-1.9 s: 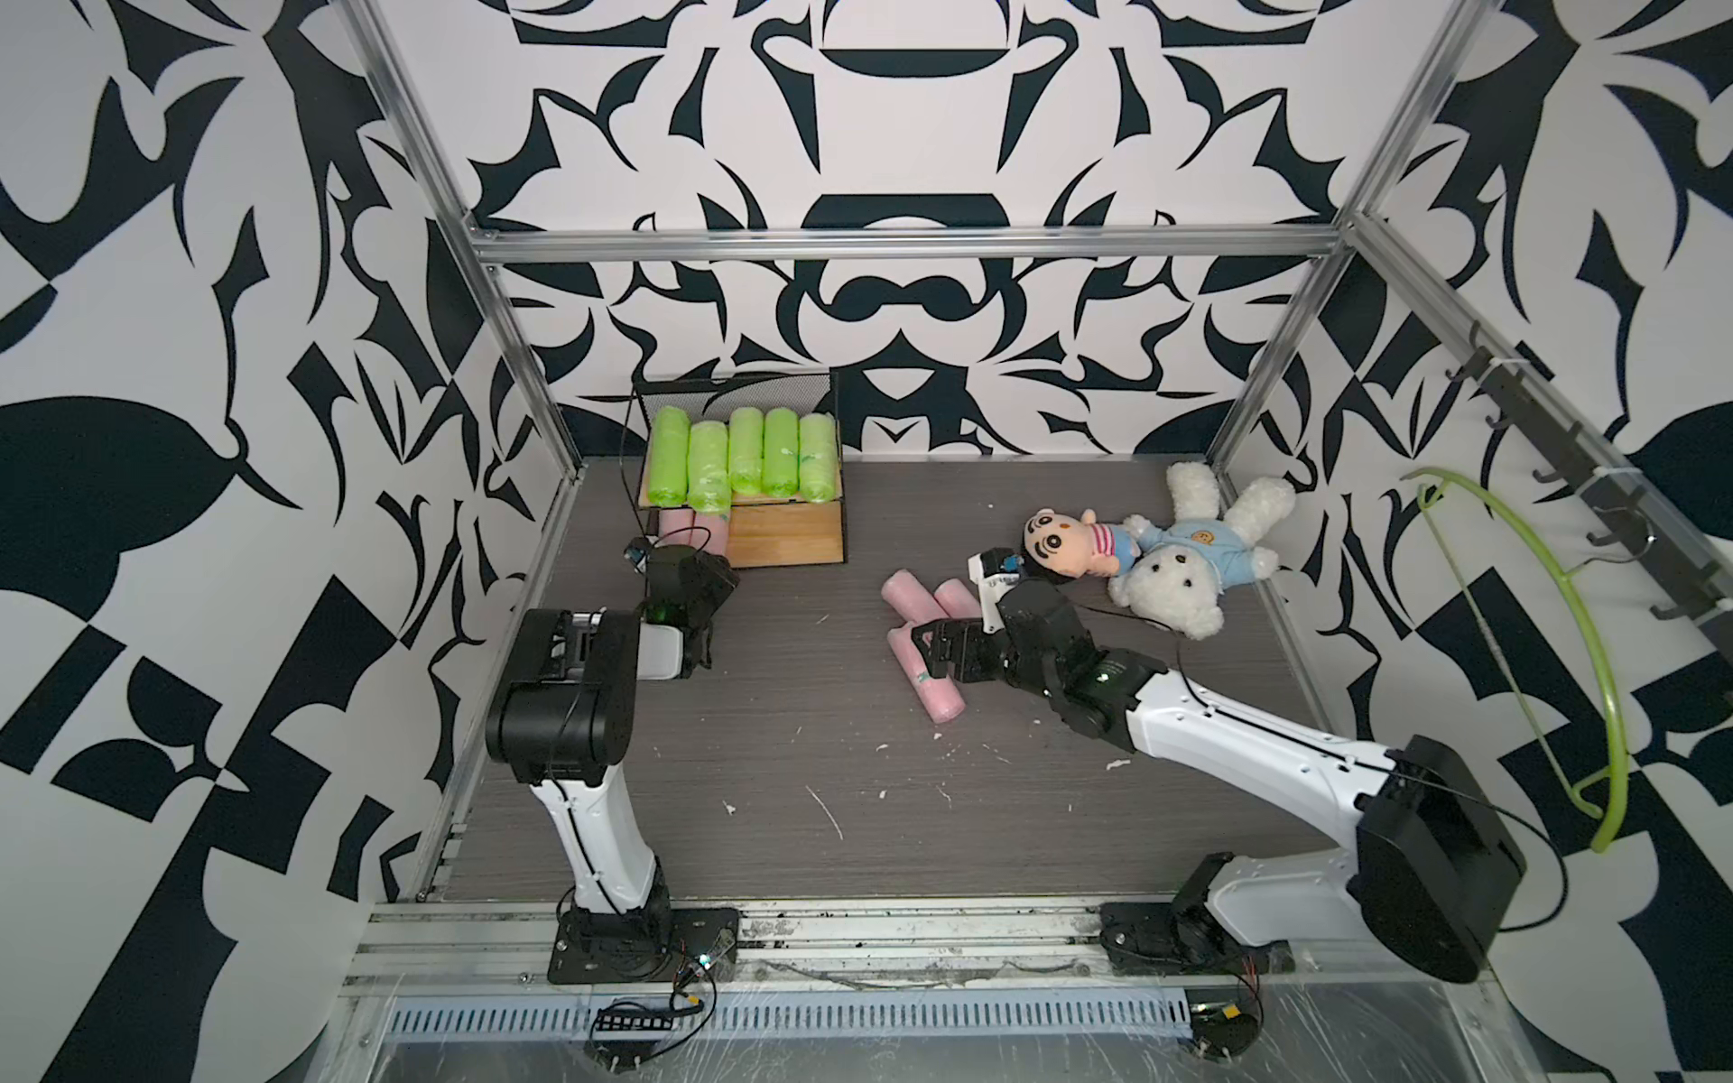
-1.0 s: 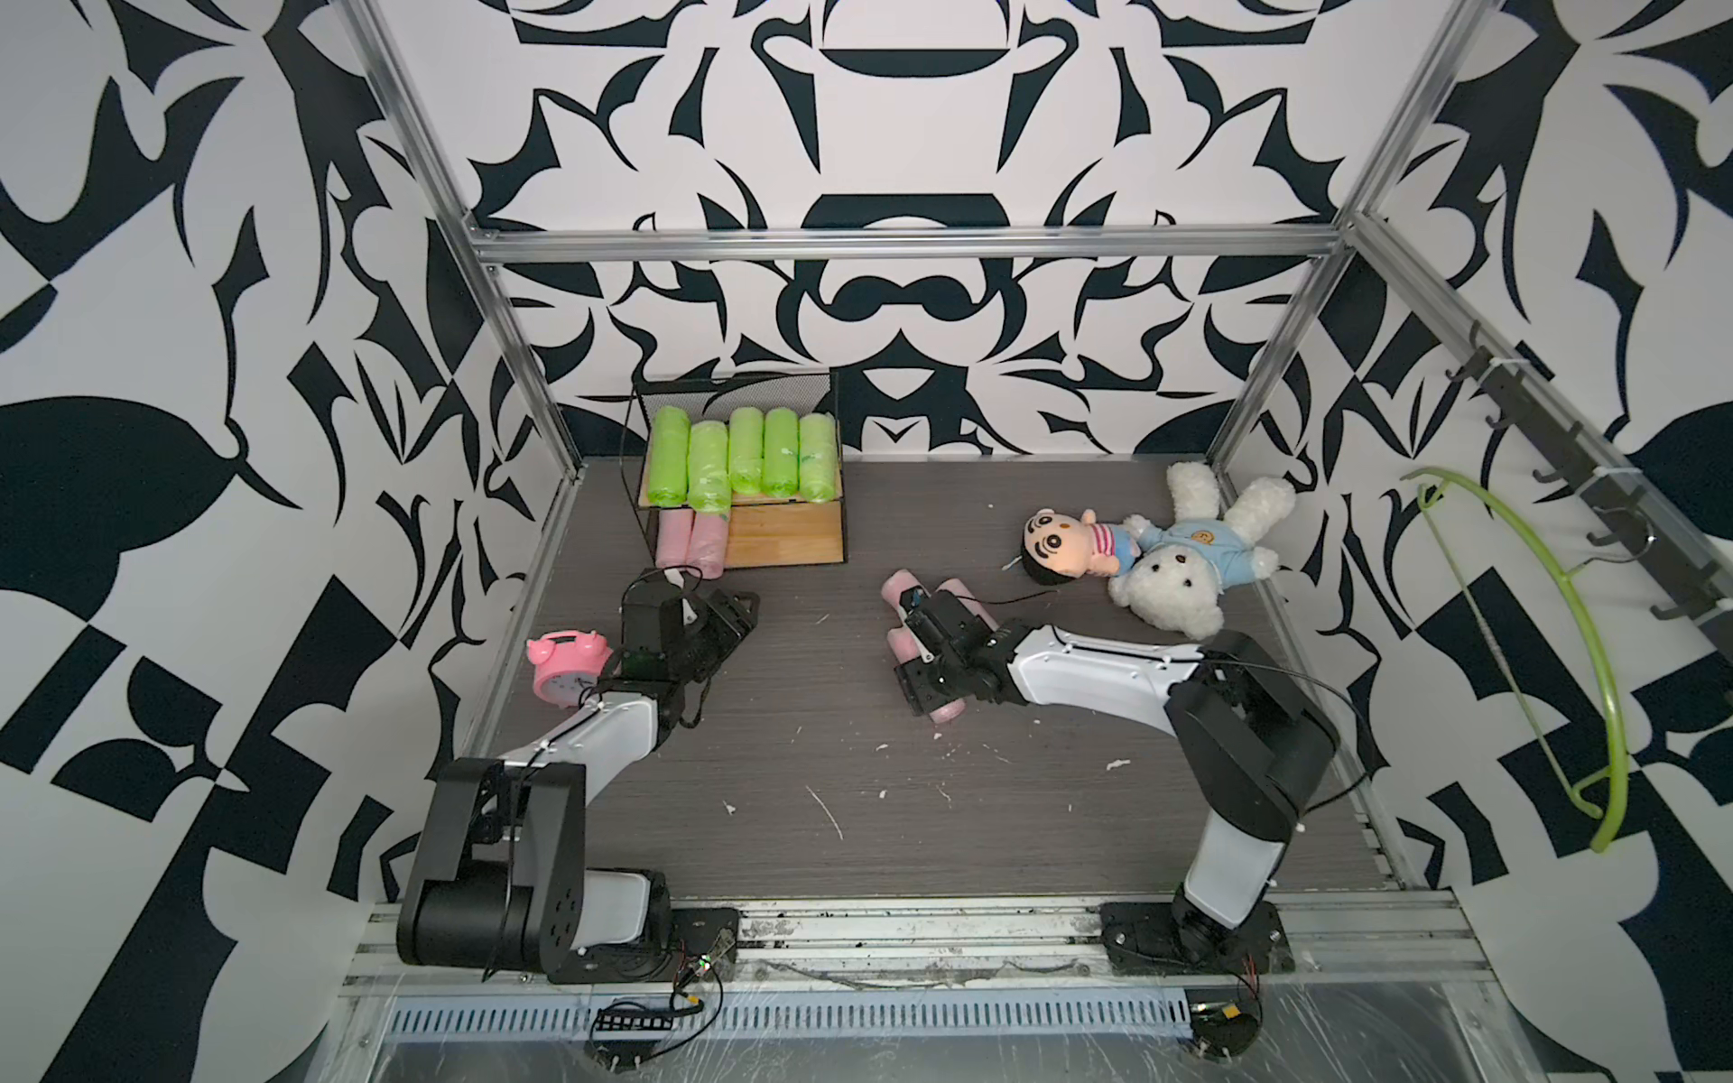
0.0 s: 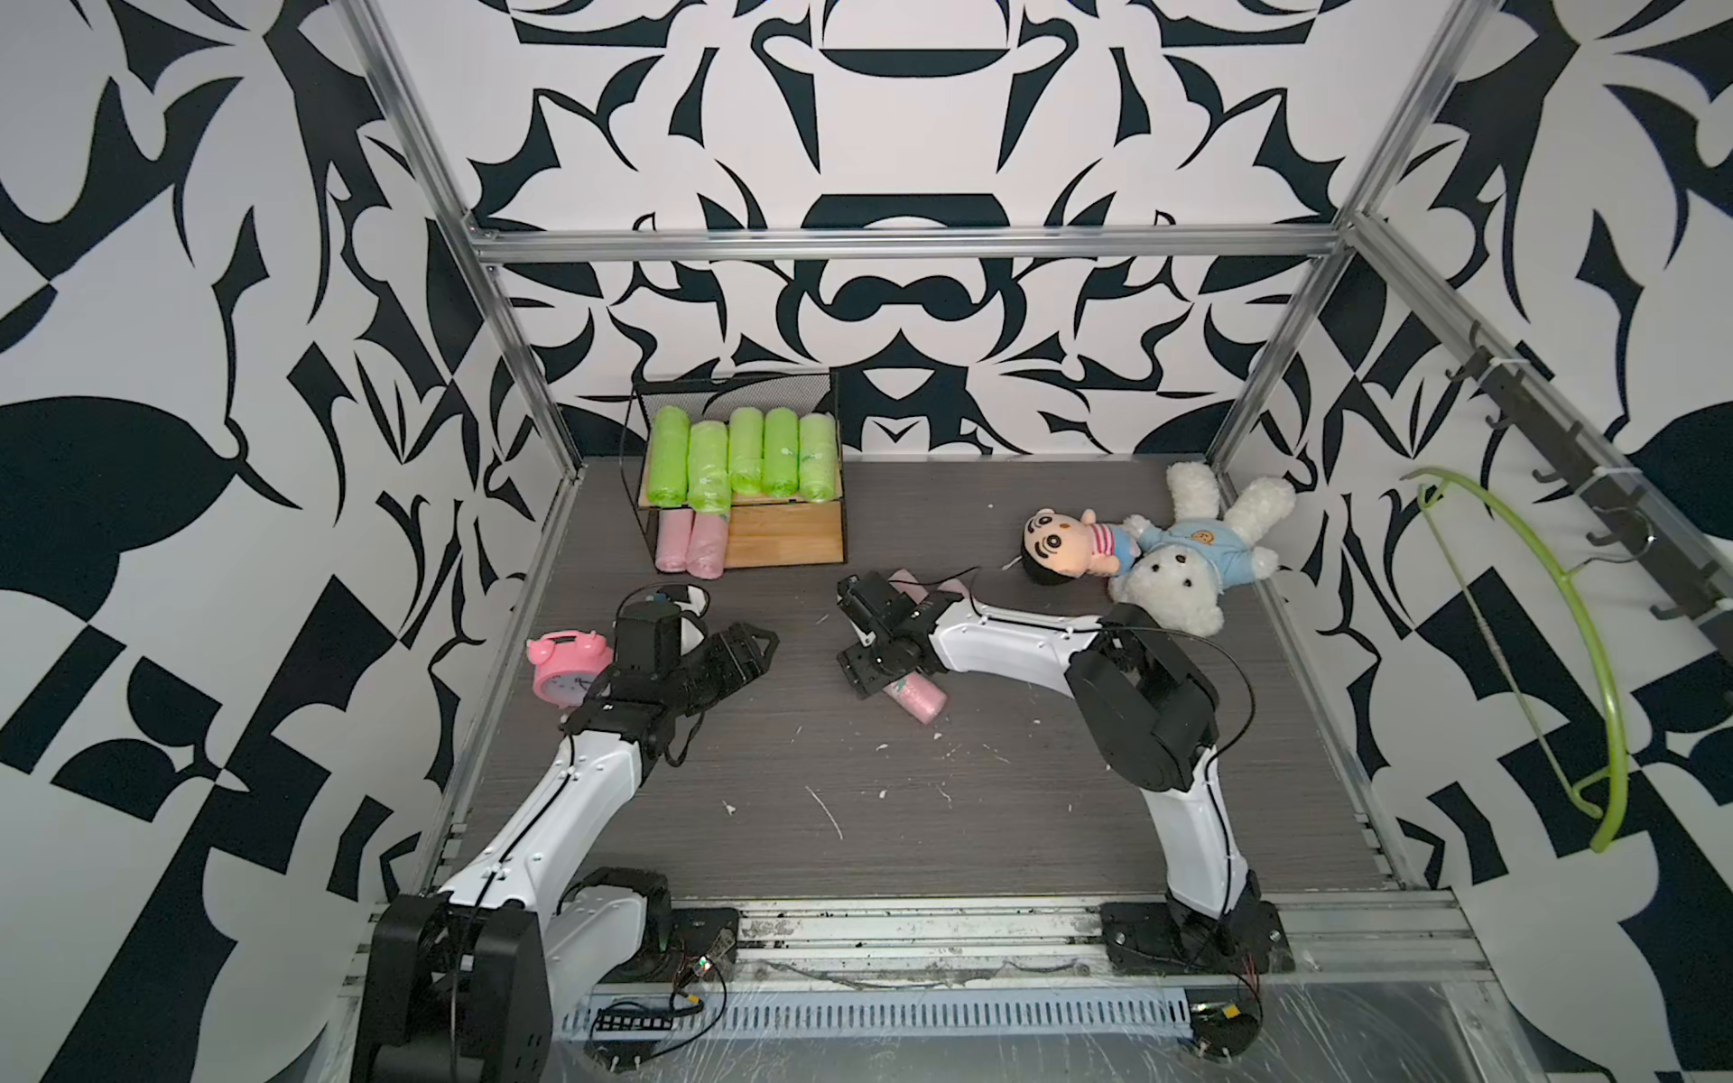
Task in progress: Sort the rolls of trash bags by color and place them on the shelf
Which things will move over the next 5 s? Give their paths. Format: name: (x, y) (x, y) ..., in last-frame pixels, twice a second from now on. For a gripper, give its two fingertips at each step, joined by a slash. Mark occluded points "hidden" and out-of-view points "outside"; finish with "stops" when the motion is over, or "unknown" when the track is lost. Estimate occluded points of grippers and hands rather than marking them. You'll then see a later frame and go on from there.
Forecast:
pink trash bag roll: (899, 680) (892, 677) (881, 616) (873, 581) (867, 553) (854, 540) (844, 532) (836, 535) (808, 557) (788, 604) (762, 609)
left gripper: (766, 628)/(777, 644) (766, 626)/(777, 642) (771, 604)/(787, 614) (776, 589)/(790, 597) (794, 580)/(807, 593) (812, 562)/(826, 574) (823, 550)/(835, 560) (818, 553)/(830, 564) (792, 572)/(807, 580) (769, 612)/(793, 620) (743, 614)/(770, 622)
right gripper: (850, 677)/(891, 658) (860, 672)/(893, 653) (852, 592)/(877, 580) (853, 551)/(882, 543) (855, 516)/(887, 513) (843, 501)/(875, 501) (833, 490)/(866, 493) (834, 483)/(872, 484) (860, 477)/(886, 482) (869, 512)/(888, 550) (862, 557)/(886, 602)

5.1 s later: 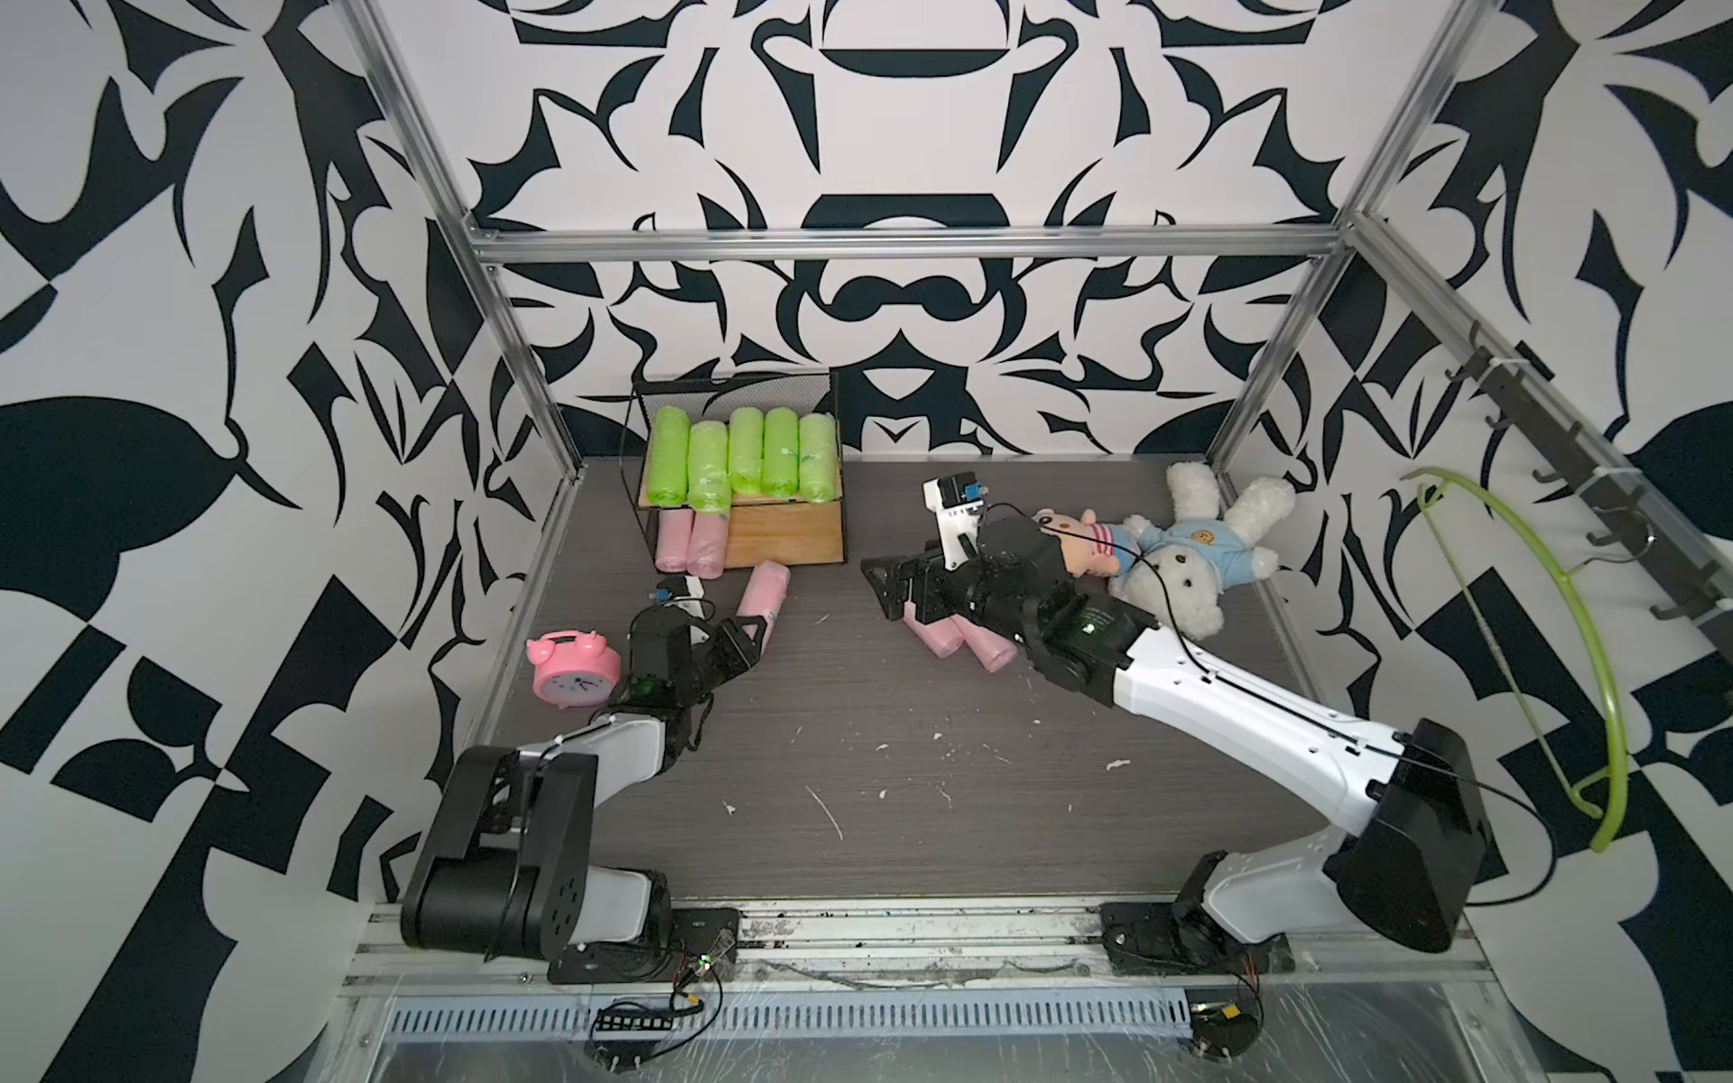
pink trash bag roll: (758, 609) (744, 569) (741, 550) (742, 537) (742, 536) (742, 536) (739, 546) (739, 549) (739, 547) (742, 532) (742, 531)
left gripper: (739, 615)/(766, 623) (725, 580)/(755, 585) (722, 563)/(754, 568) (723, 553)/(753, 558) (723, 550)/(755, 555) (720, 550)/(758, 560) (720, 567)/(756, 586) (724, 588)/(754, 604) (733, 572)/(761, 586) (736, 549)/(763, 560) (742, 562)/(766, 578)
right gripper: (861, 563)/(885, 609) (867, 573)/(892, 624) (870, 583)/(897, 634) (872, 588)/(899, 639) (882, 590)/(909, 644) (885, 595)/(912, 649) (888, 601)/(915, 655) (885, 607)/(912, 661) (883, 609)/(910, 663) (890, 612)/(915, 666) (916, 617)/(938, 658)

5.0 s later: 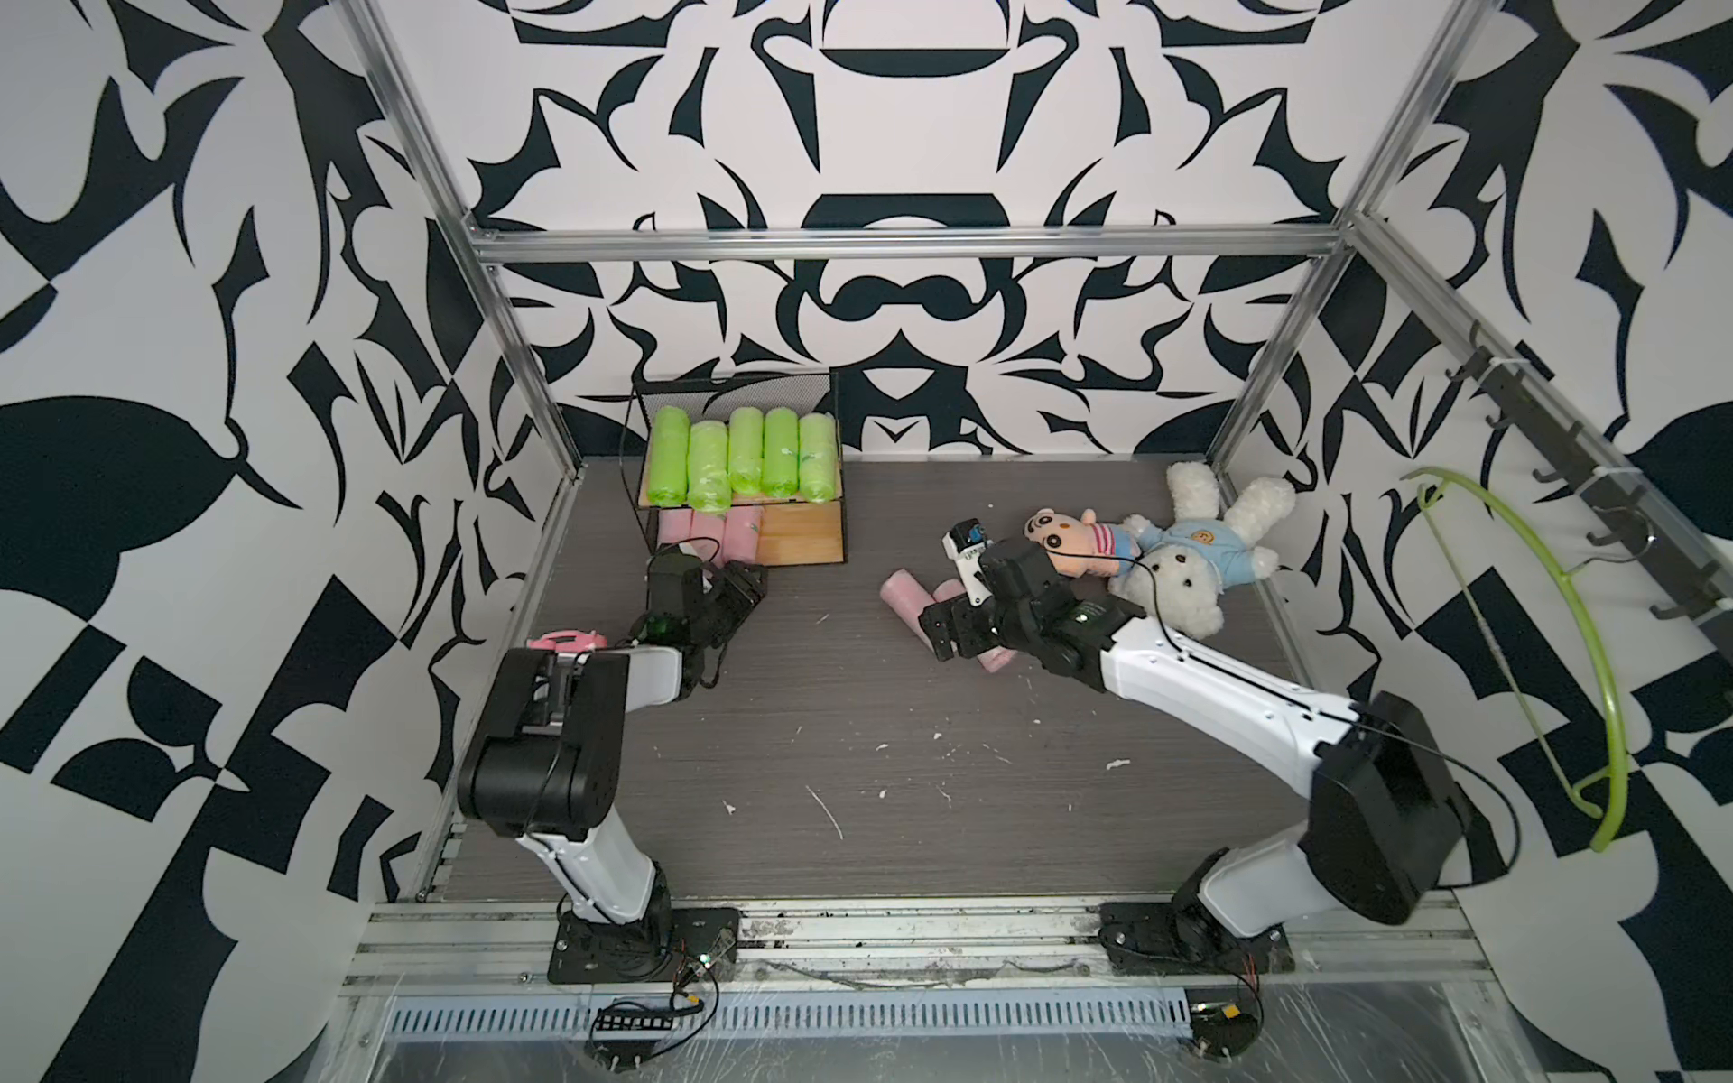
pink trash bag roll: (921, 612) (921, 612) (918, 612) (915, 590) (904, 568) (905, 554) (910, 549) (857, 574) (784, 589) (775, 557) (773, 539)
left gripper: (742, 563)/(766, 579) (780, 577)/(802, 590) (785, 585)/(804, 598) (796, 588)/(812, 596) (863, 584)/(879, 595) (886, 574)/(900, 584) (891, 573)/(905, 581) (841, 592)/(860, 599) (767, 603)/(797, 609) (759, 573)/(791, 578) (757, 554)/(789, 560)
right gripper: (918, 617)/(940, 658) (896, 620)/(931, 609) (894, 615)/(926, 596) (885, 574)/(915, 561) (886, 535)/(916, 532) (892, 516)/(922, 516) (904, 503)/(938, 510) (940, 508)/(954, 563) (950, 550)/(969, 610) (948, 567)/(969, 627) (947, 574)/(968, 635)

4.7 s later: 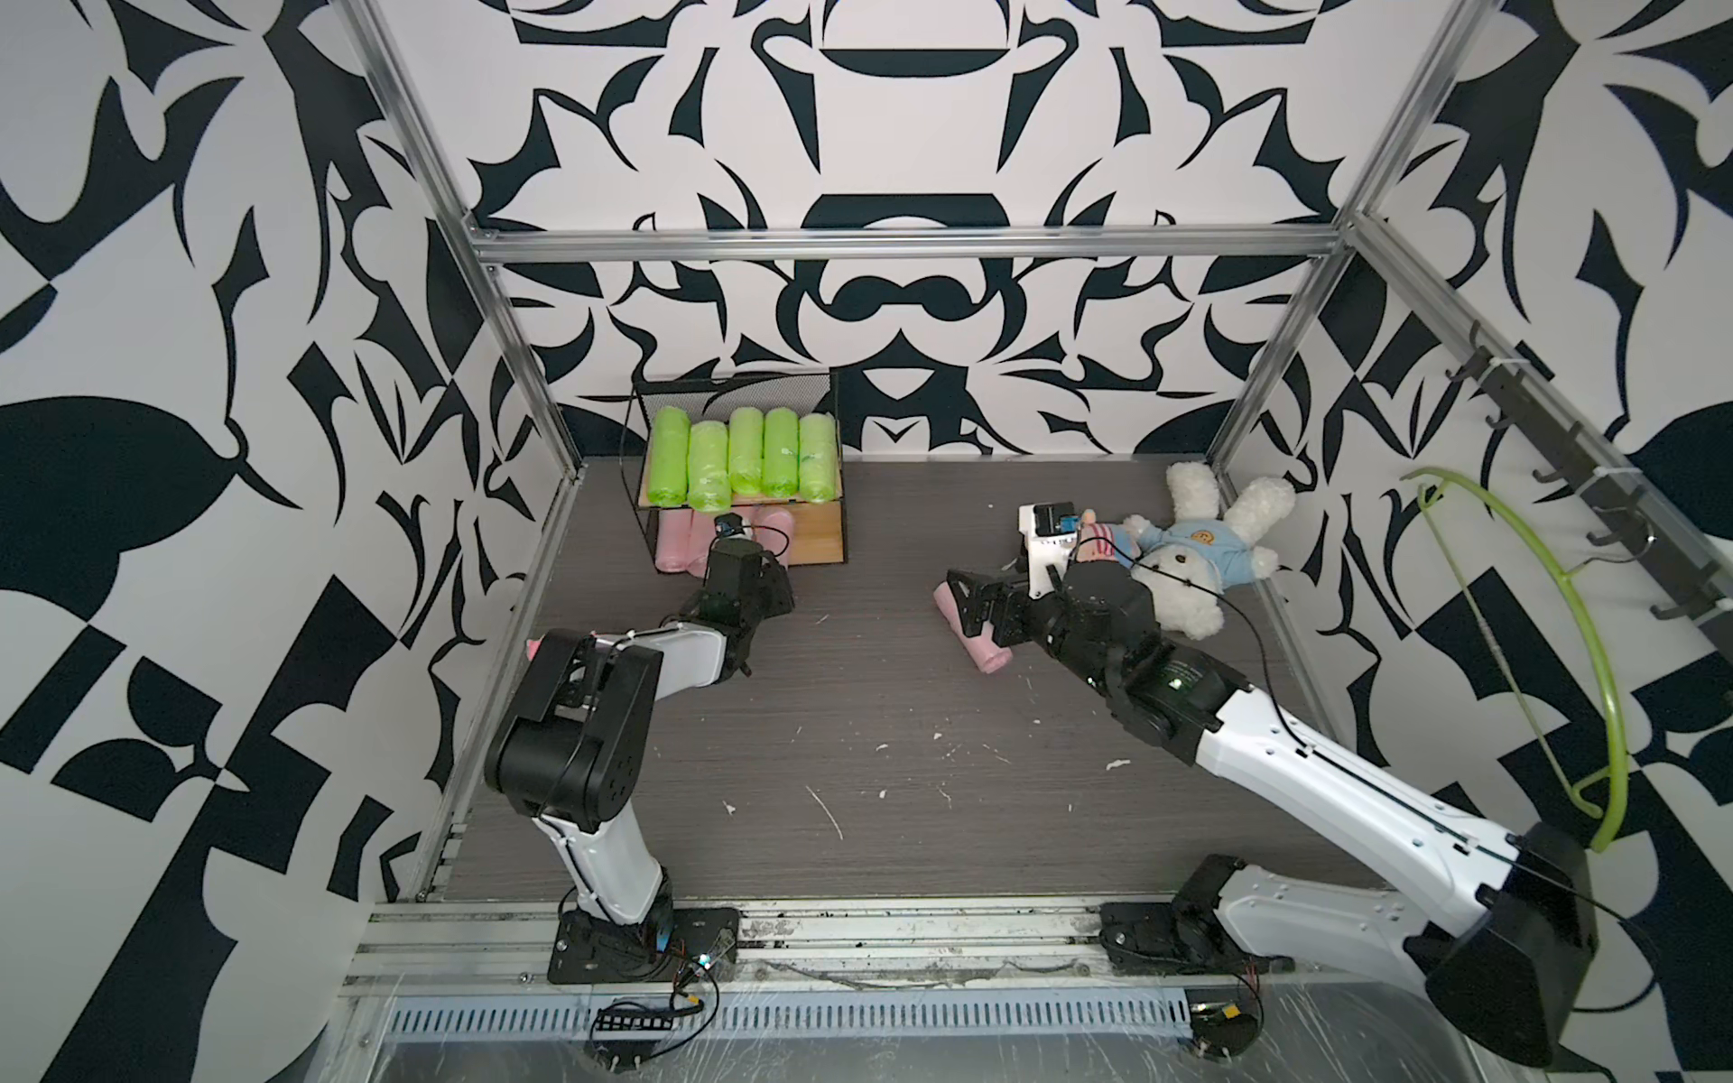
left gripper: (755, 560)/(788, 566) (759, 550)/(790, 556) (761, 543)/(791, 549) (760, 541)/(794, 550) (757, 549)/(798, 564) (761, 571)/(797, 586) (771, 569)/(800, 584) (774, 552)/(802, 569) (788, 556)/(813, 573) (809, 572)/(831, 588) (831, 588)/(850, 604)
right gripper: (948, 574)/(969, 634) (946, 574)/(968, 635) (946, 575)/(967, 637) (951, 578)/(970, 640) (957, 580)/(976, 644) (960, 592)/(980, 653) (963, 606)/(985, 664) (962, 611)/(982, 670) (956, 616)/(980, 657) (948, 622)/(980, 633) (940, 628)/(980, 609)

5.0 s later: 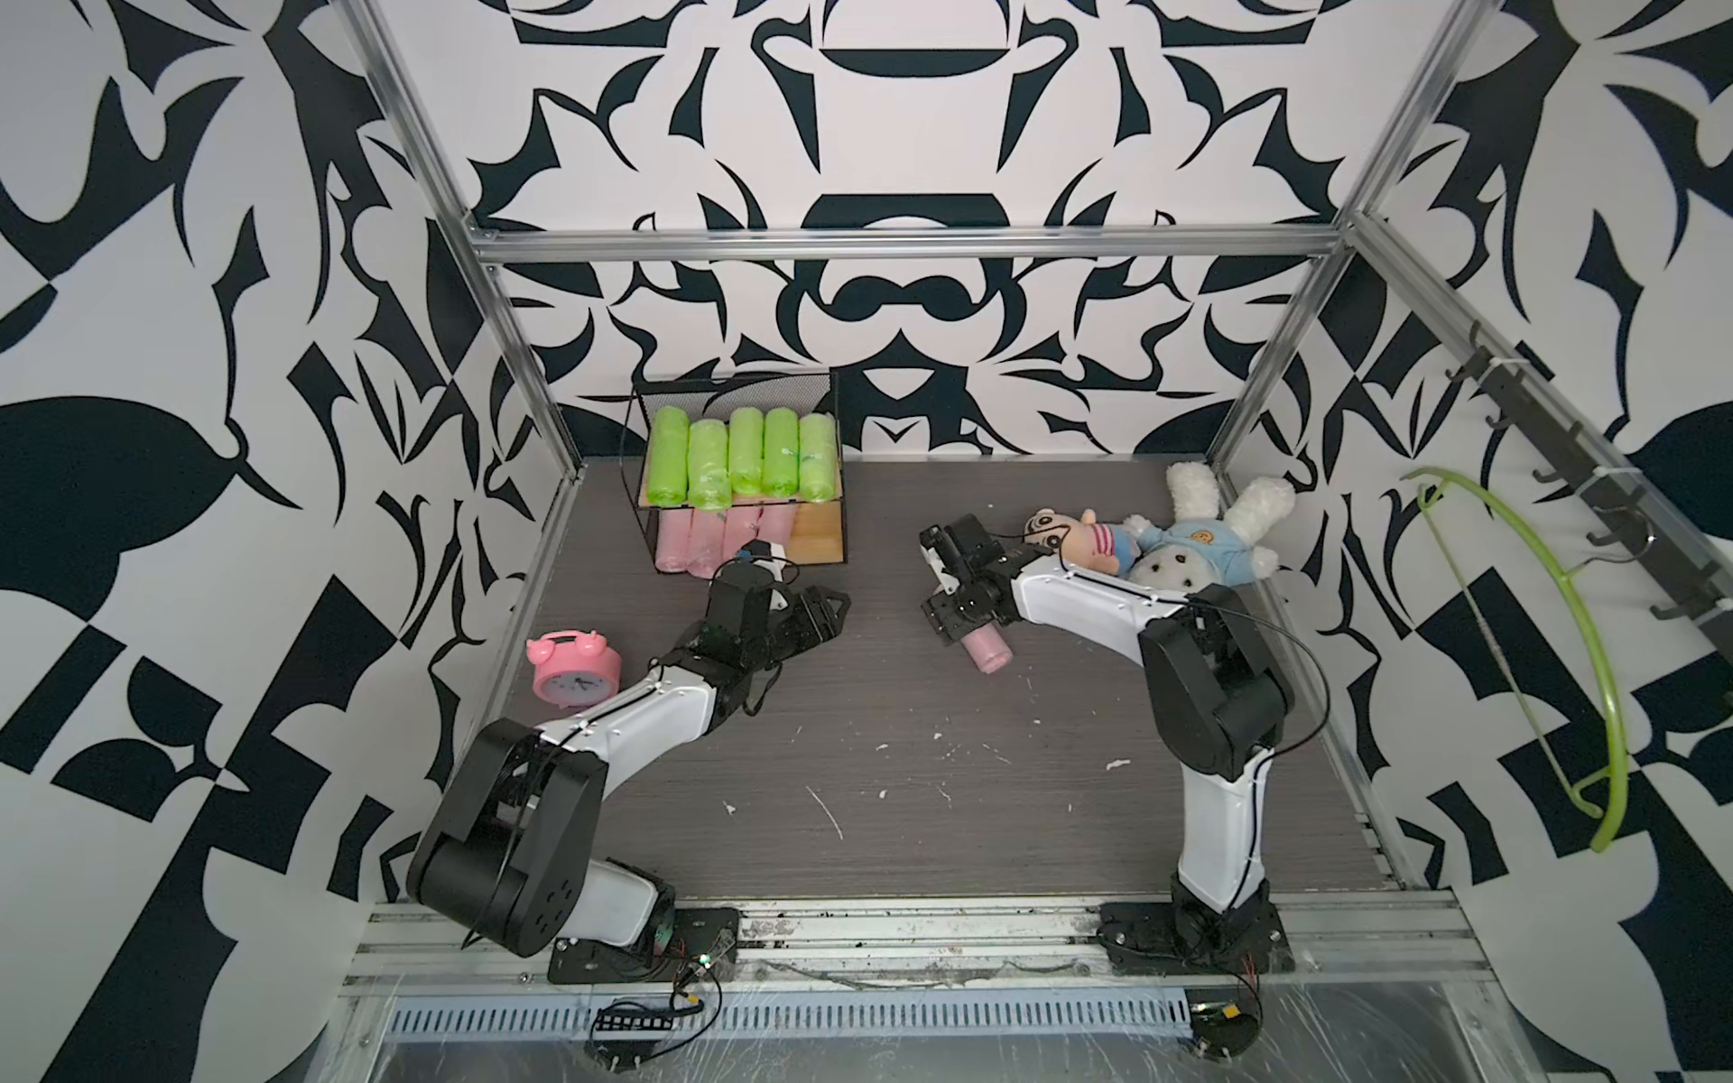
pink trash bag roll: (972, 625) (975, 590) (978, 555) (968, 551) (958, 547) (947, 545) (899, 560) (821, 582) (811, 562) (811, 541) (816, 529)
left gripper: (831, 588)/(850, 604) (857, 592)/(875, 605) (883, 596)/(899, 606) (902, 586)/(917, 597) (921, 576)/(936, 587) (933, 569)/(947, 579) (885, 580)/(904, 589) (809, 598)/(836, 606) (797, 579)/(827, 585) (795, 557)/(827, 562) (803, 542)/(833, 548)
right gripper: (940, 628)/(980, 609) (949, 579)/(984, 569) (959, 531)/(988, 528) (954, 523)/(984, 523) (949, 515)/(981, 518) (945, 508)/(975, 517) (942, 520)/(966, 556) (919, 565)/(947, 629) (896, 601)/(927, 659) (886, 619)/(919, 674) (889, 617)/(923, 671)

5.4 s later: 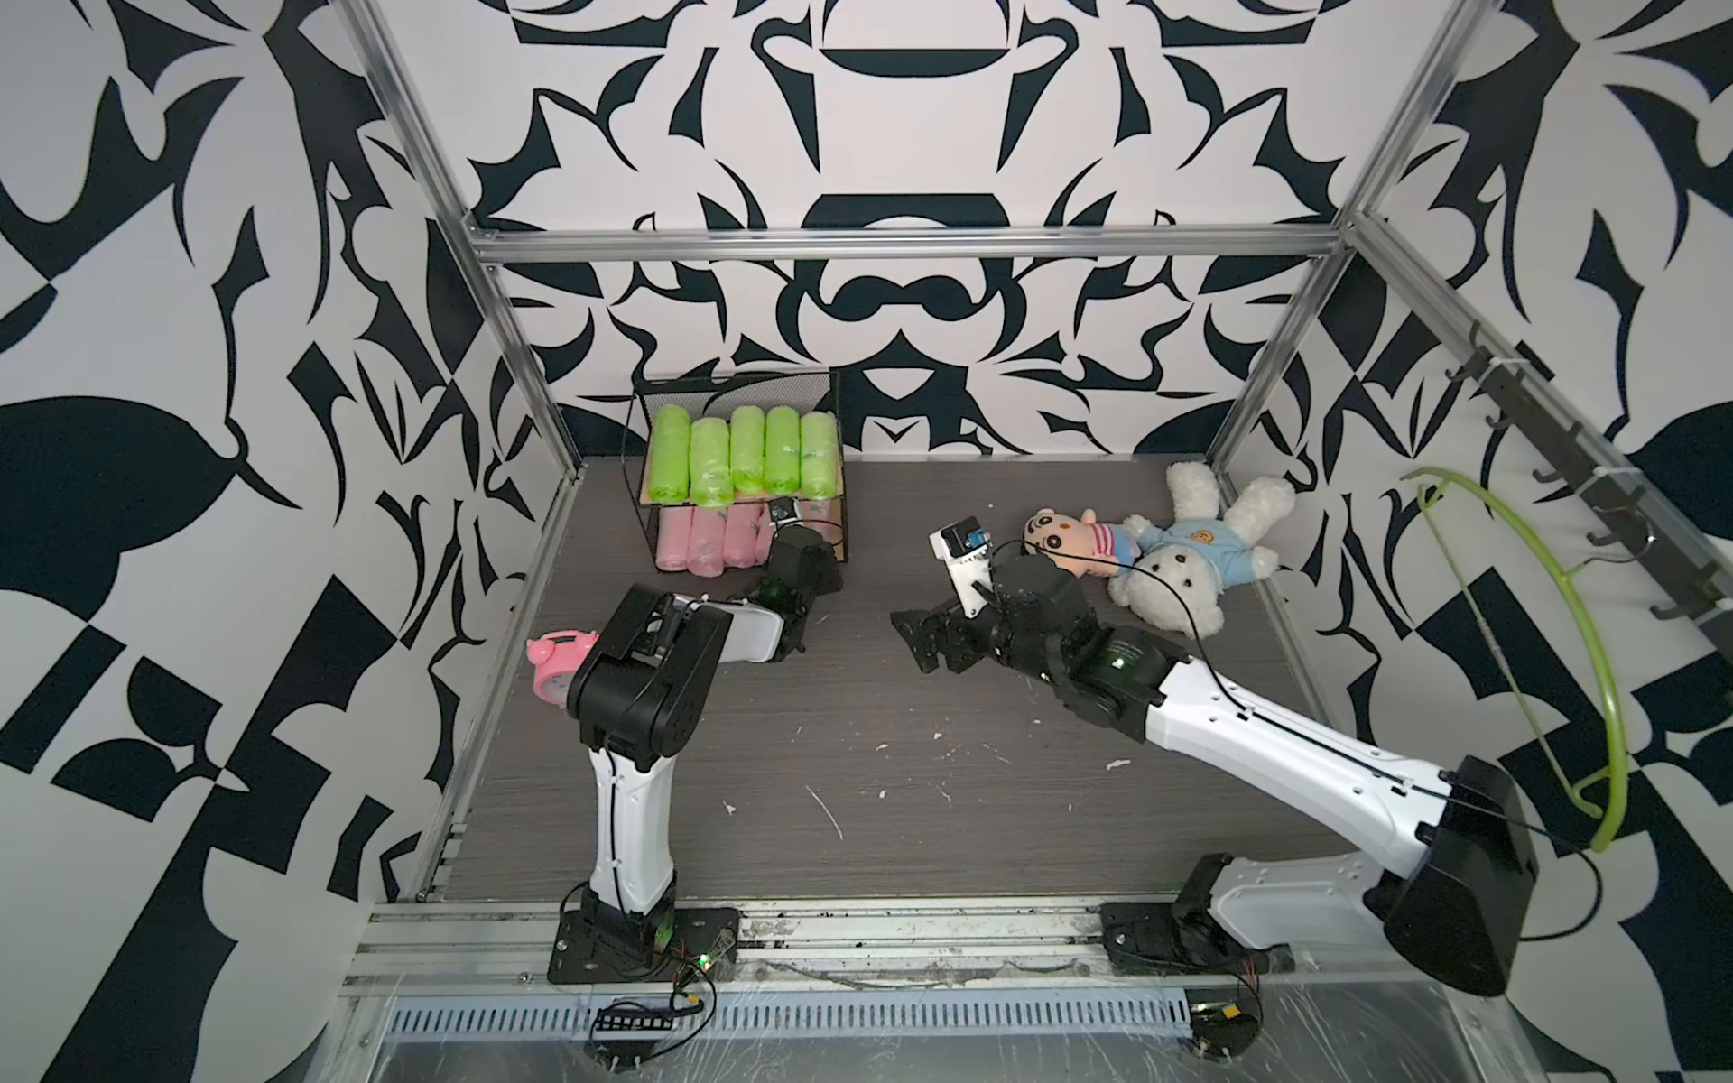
left gripper: (807, 536)/(837, 544) (807, 533)/(837, 541) (807, 533)/(839, 541) (810, 533)/(842, 544) (807, 533)/(848, 550) (810, 550)/(848, 569) (818, 563)/(845, 579) (820, 547)/(845, 563) (823, 542)/(847, 558) (820, 548)/(844, 564) (820, 563)/(842, 579)
right gripper: (891, 615)/(923, 669) (891, 615)/(923, 669) (891, 615)/(923, 669) (891, 615)/(923, 669) (891, 615)/(923, 669) (891, 615)/(923, 669) (894, 620)/(926, 677) (896, 623)/(929, 677) (898, 623)/(930, 677) (916, 618)/(946, 676) (964, 601)/(983, 661)

